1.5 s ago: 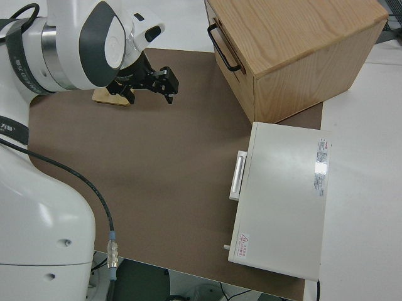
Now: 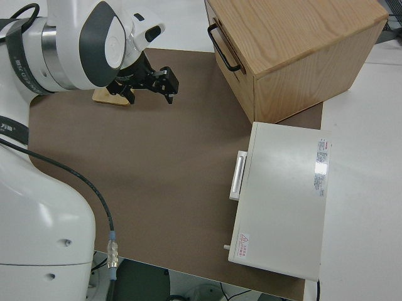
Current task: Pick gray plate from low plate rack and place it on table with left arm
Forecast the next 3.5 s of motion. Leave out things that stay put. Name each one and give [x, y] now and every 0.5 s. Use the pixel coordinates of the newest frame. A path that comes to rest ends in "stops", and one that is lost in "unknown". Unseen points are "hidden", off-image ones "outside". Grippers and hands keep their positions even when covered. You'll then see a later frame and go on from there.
gray plate: hidden hidden hidden [17, 139] [27, 150] stops

